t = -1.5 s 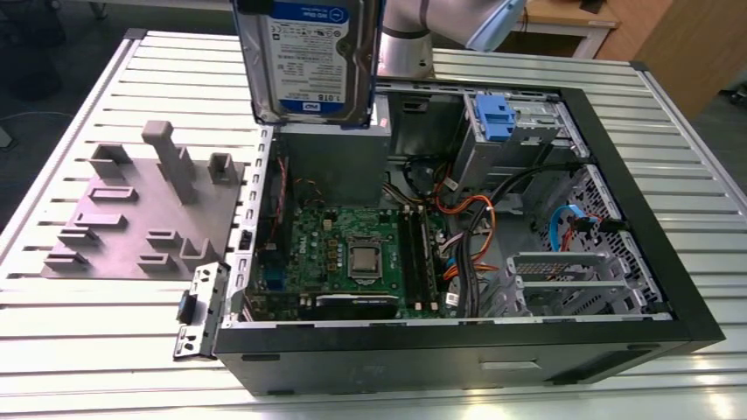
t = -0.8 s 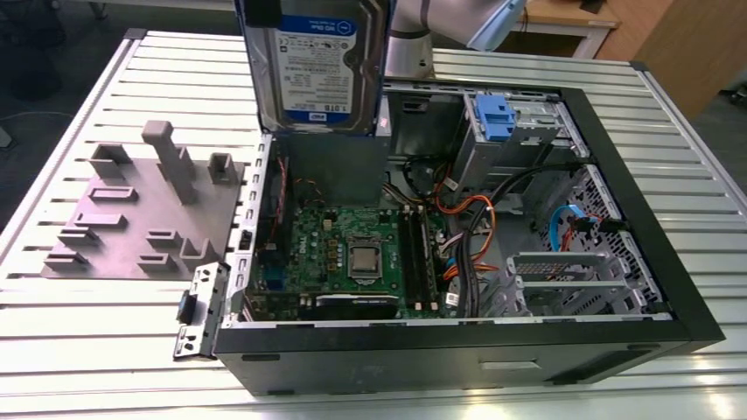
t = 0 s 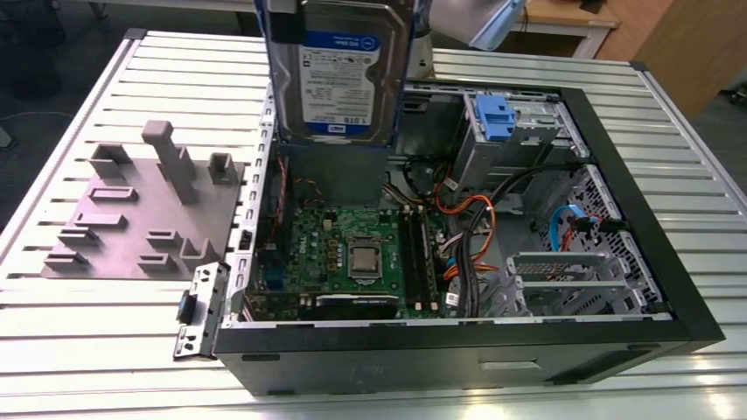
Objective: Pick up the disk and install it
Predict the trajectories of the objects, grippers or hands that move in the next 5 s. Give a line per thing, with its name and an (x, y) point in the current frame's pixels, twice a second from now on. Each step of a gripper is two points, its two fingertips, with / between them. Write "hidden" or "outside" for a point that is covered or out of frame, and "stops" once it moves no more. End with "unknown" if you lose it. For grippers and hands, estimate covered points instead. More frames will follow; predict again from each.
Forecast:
hard disk in blue caddy: (341, 69) (353, 71) (365, 73) (377, 76) (389, 78) (390, 79) (391, 80) stops
gripper: (300, 18)/(296, 38) (321, 24)/(319, 43) (336, 27)/(335, 47) (345, 29)/(343, 49) (350, 31)/(348, 50) (350, 31)/(349, 50) (352, 31)/(350, 51) (352, 32)/(350, 52) (352, 32)/(350, 52) (353, 32)/(352, 52) (358, 33)/(356, 52)

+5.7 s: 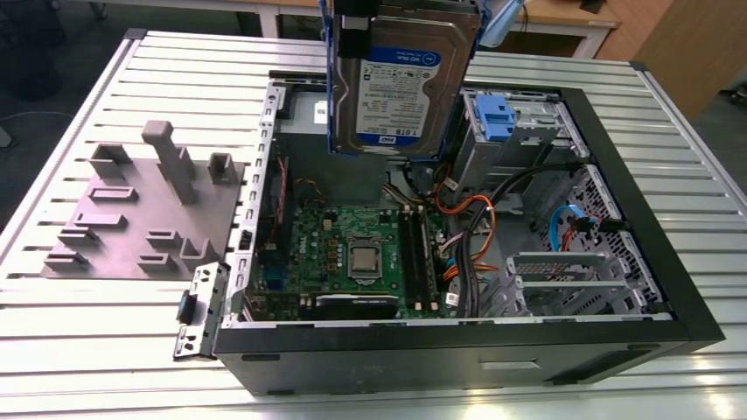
hard disk in blue caddy: (398, 83) (398, 84) (398, 84) (398, 84) (398, 87) (398, 87) (398, 90) (399, 103) (399, 108) stops
gripper: (359, 33)/(358, 53) (359, 34)/(358, 54) (359, 35)/(358, 54) (359, 35)/(358, 54) (360, 36)/(358, 56) (359, 36)/(358, 56) (359, 41)/(358, 61) (360, 49)/(358, 70) (360, 61)/(358, 82) stops

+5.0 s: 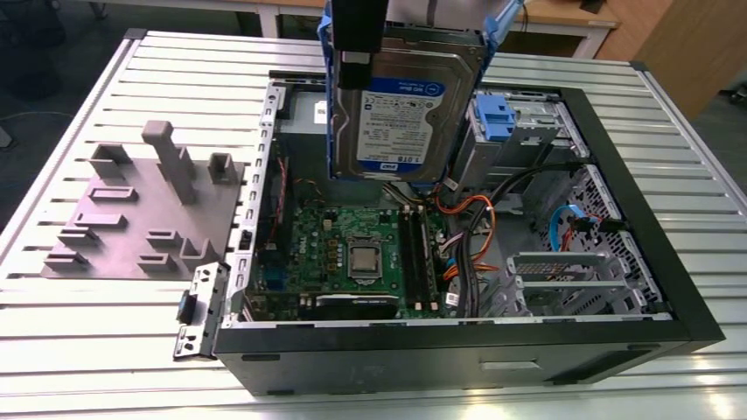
hard disk in blue caddy: (400, 110) (408, 110) (417, 110) (425, 111) (428, 111) (433, 111) (443, 112) (452, 113) (458, 114) (460, 117) (467, 121)
gripper: (361, 61)/(360, 83) (368, 62)/(367, 83) (378, 62)/(378, 84) (385, 62)/(385, 84) (388, 63)/(389, 84) (389, 63)/(389, 84) (406, 64)/(407, 85) (419, 64)/(421, 86) (419, 64)/(421, 86) (420, 69)/(422, 91) (422, 75)/(425, 97)

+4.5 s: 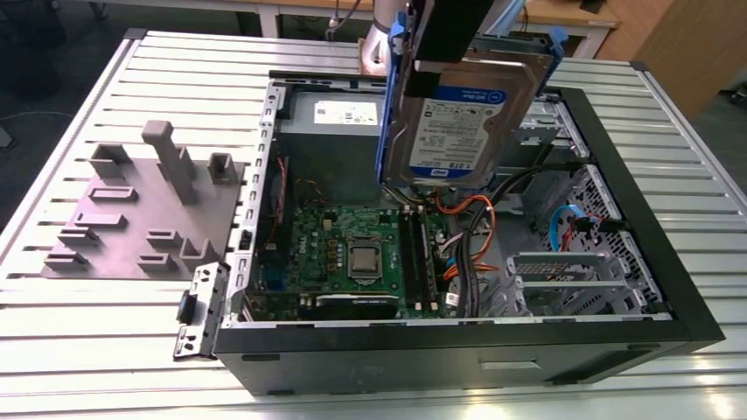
hard disk in blue caddy: (460, 117) (467, 121) (476, 125) (485, 134) (490, 149) (503, 158) (513, 167) (521, 175) (530, 183) (540, 188) (550, 194)
gripper: (420, 69)/(422, 91) (422, 75)/(425, 97) (441, 76)/(444, 99) (445, 85)/(449, 108) (448, 101)/(452, 125) (457, 113)/(461, 139) (478, 119)/(483, 145) (486, 126)/(492, 152) (489, 138)/(496, 165) (504, 142)/(511, 170) (516, 147)/(524, 175)

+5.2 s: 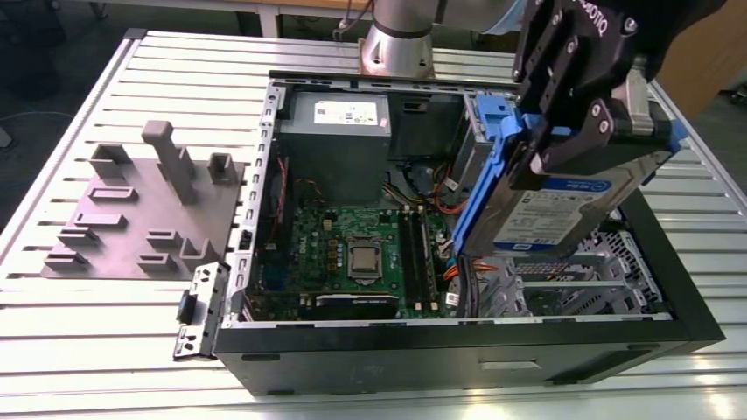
hard disk in blue caddy: (554, 196) (568, 200) (581, 204) (593, 205) (604, 207) (615, 208) (619, 210) (619, 213) (618, 215) stops
gripper: (517, 152)/(525, 179) (529, 158)/(538, 186) (551, 161)/(561, 189) (567, 163)/(578, 191) (580, 166)/(592, 193) (588, 168)/(600, 195) (590, 171)/(602, 198) (589, 173)/(601, 200) (590, 175)/(601, 202) (589, 178)/(601, 206) (588, 182)/(599, 209)

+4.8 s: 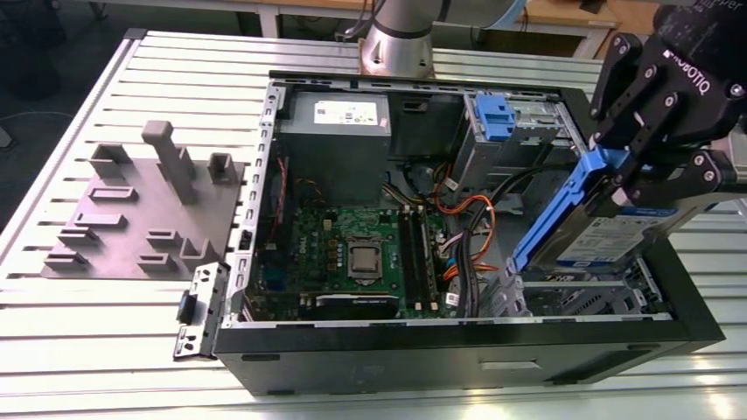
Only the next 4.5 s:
hard disk in blue caddy: (617, 219) (616, 222) (614, 225) (613, 228) (610, 231) (608, 235) (605, 239) (603, 243) (600, 247) (597, 250)
gripper: (588, 180)/(600, 207) (587, 183)/(599, 211) (586, 186)/(598, 214) (584, 190)/(596, 217) (583, 194)/(594, 221) (581, 199)/(592, 226) (579, 205)/(590, 232) (576, 212)/(587, 239) (573, 218)/(583, 245) (573, 218)/(583, 245)

